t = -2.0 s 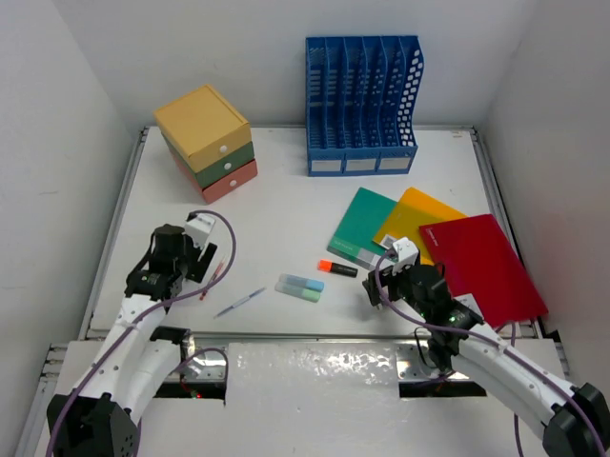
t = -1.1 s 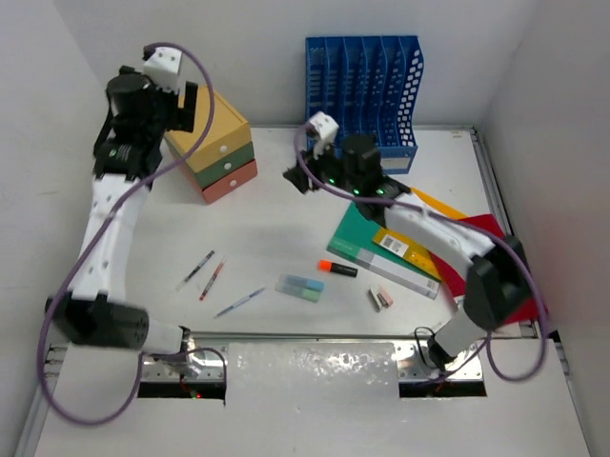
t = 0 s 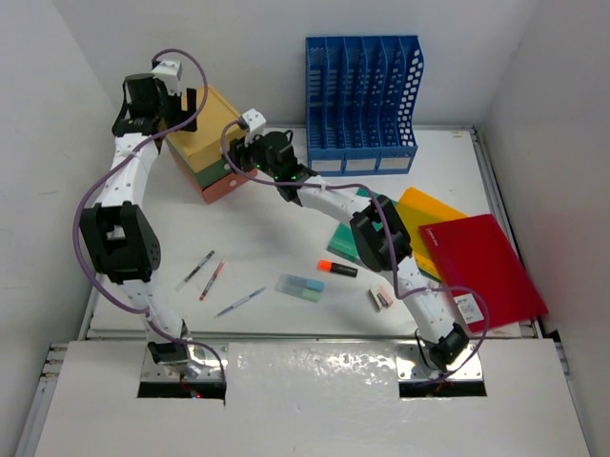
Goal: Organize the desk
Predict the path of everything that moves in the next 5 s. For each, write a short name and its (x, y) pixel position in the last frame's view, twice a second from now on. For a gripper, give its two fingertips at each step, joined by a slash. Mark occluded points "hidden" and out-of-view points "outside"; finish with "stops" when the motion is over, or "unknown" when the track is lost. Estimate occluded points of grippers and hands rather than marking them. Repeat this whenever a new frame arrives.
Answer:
yellow drawer: (206, 134) (206, 134) (206, 134) (206, 134) (206, 134) (206, 134) (206, 135) (211, 142) (223, 155) stops
robot's left gripper: (165, 113)/(194, 117) (172, 115)/(197, 118) (176, 113)/(199, 117) (177, 113)/(199, 117) (177, 113)/(199, 117) (177, 113)/(200, 117) (177, 113)/(200, 117) (177, 113)/(200, 117) (174, 113)/(199, 118) (165, 114)/(198, 119) (118, 170)/(156, 181)
robot's right gripper: (224, 155)/(235, 147) (217, 157)/(226, 150) (220, 153)/(225, 149) (220, 153)/(225, 149) (220, 153)/(225, 149) (216, 151)/(224, 145) (219, 149)/(223, 145) (228, 160)/(232, 157) (240, 179)/(246, 174) (242, 193)/(261, 171) (282, 228)/(301, 203)

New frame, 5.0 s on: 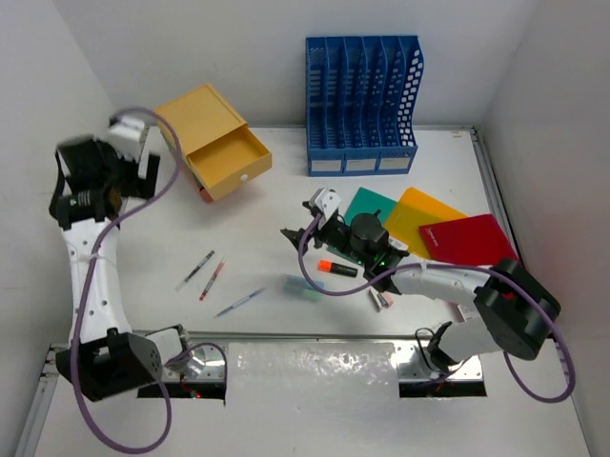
black pen: (195, 270) (195, 270) (193, 269) (187, 264) hidden hidden (239, 160) stops
red pen: (213, 278) (213, 278) (213, 278) (213, 278) (213, 278) (213, 278) (213, 278) (213, 278) (213, 278) (215, 254) (217, 208)
robot's left gripper: (118, 171)/(156, 181) (172, 255)/(195, 271) (186, 263)/(194, 270) (175, 270)/(176, 271) (127, 204)/(129, 204) (220, 128)/(221, 128) (209, 137)/(236, 152) (185, 171)/(213, 194) (200, 270)/(217, 292) (215, 268)/(216, 269) (215, 264)/(216, 265)
robot's right gripper: (282, 228)/(301, 203) (296, 242)/(315, 216) (299, 241)/(320, 216) (300, 240)/(321, 215) (301, 240)/(322, 215) (307, 243)/(329, 219) (309, 244)/(331, 220) (309, 247)/(330, 223) (308, 249)/(330, 225) stops

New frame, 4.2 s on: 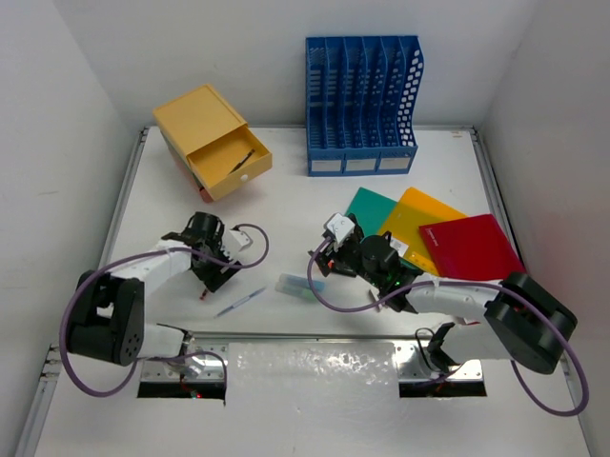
red pen: (213, 278) (216, 233) (219, 187) (221, 142) (225, 152) (228, 164) (230, 169) (230, 169) hidden (230, 169) (230, 169)
blue pen: (240, 302) (240, 302) (240, 302) (240, 302) (240, 302) (240, 302) (241, 302) (238, 292) hidden hidden (242, 165)
robot's left gripper: (204, 267)/(219, 286) (215, 265)/(216, 267) (225, 224)/(226, 226) (223, 130)/(225, 131) (210, 135)/(238, 151) (230, 186)/(250, 214) (237, 278)/(246, 307) (248, 291)/(248, 293) (255, 218)/(256, 220) (222, 113)/(224, 114) (219, 139)/(235, 152)
robot's right gripper: (309, 250)/(331, 226) (311, 251)/(333, 227) (311, 251)/(333, 228) (315, 249)/(337, 225) (319, 250)/(342, 227) (321, 253)/(344, 231) (327, 253)/(353, 233) (330, 251)/(356, 232) stops

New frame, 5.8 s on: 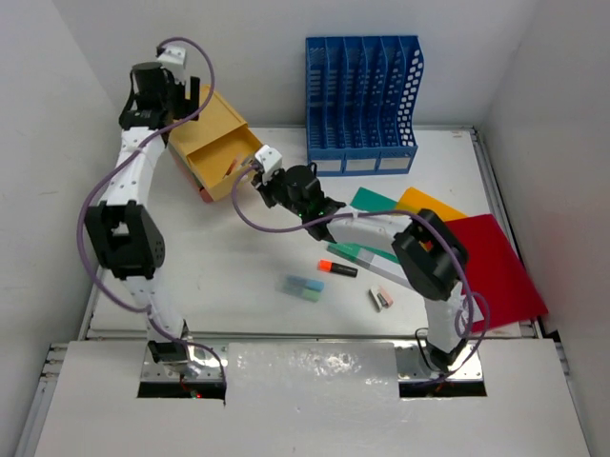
yellow drawer: (225, 158) (214, 145) (205, 135) stops
green drawer: (209, 150) (209, 150) (209, 150) (209, 150) (209, 150) (209, 150) (214, 156) (222, 165) (228, 171) stops
robot's left gripper: (162, 99)/(192, 104) (173, 108)/(199, 114) (179, 106)/(204, 113) (181, 107)/(205, 114) (182, 107)/(206, 114) (184, 107)/(207, 114) (184, 107)/(207, 114) (182, 107)/(207, 115) (174, 106)/(206, 115) (197, 73)/(226, 89) (334, 225)/(337, 254)
robot's right gripper: (254, 180)/(254, 180) (236, 163)/(236, 163) (227, 162)/(228, 161) (222, 161)/(228, 156) (222, 164)/(228, 159) (223, 165)/(228, 161) (227, 167)/(230, 165) (248, 193)/(251, 190) (262, 213)/(282, 192) (353, 223)/(380, 214) (411, 236)/(439, 243)

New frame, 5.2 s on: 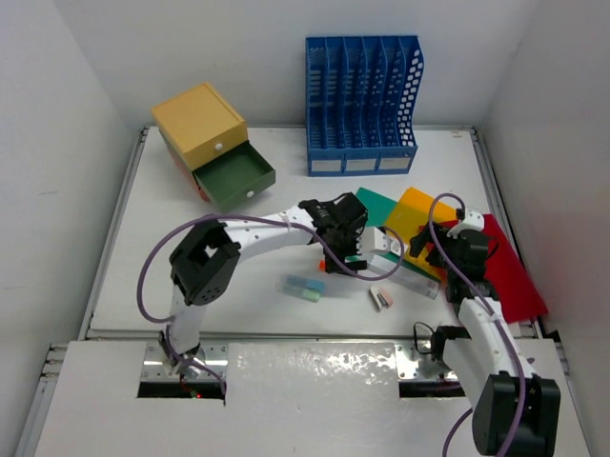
orange and black highlighter: (337, 268) (339, 265) (340, 261) (340, 261) (340, 261) (340, 261) (340, 261) (340, 261) (339, 261) (337, 262) (313, 213)
robot's left gripper: (340, 242)/(340, 270) (339, 249)/(340, 270) (338, 253)/(338, 270) (340, 253)/(339, 269) (345, 263)/(342, 281) (339, 264)/(336, 280) (344, 259)/(341, 274) (342, 257)/(340, 271) (340, 261)/(337, 274) (340, 260)/(339, 267) (340, 232)/(341, 239)

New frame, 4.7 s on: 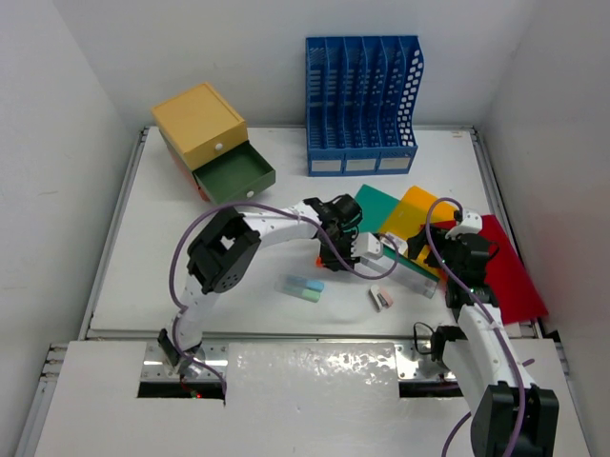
orange and black highlighter: (335, 263) (302, 187) (237, 156) (235, 174) (235, 183) stops
blue highlighter: (301, 282) (301, 282) (301, 282) (301, 282) (301, 282) (301, 282) (303, 280) (307, 267) (277, 203) (234, 166) hidden
robot's left gripper: (338, 263)/(337, 270) (319, 189)/(322, 196) (238, 150)/(244, 155) (226, 148)/(247, 164) (305, 222)/(310, 246) (306, 259)/(307, 278) (303, 267)/(303, 285) (307, 267)/(308, 273) (277, 200)/(280, 205) (233, 165)/(238, 169) (224, 153)/(244, 168)

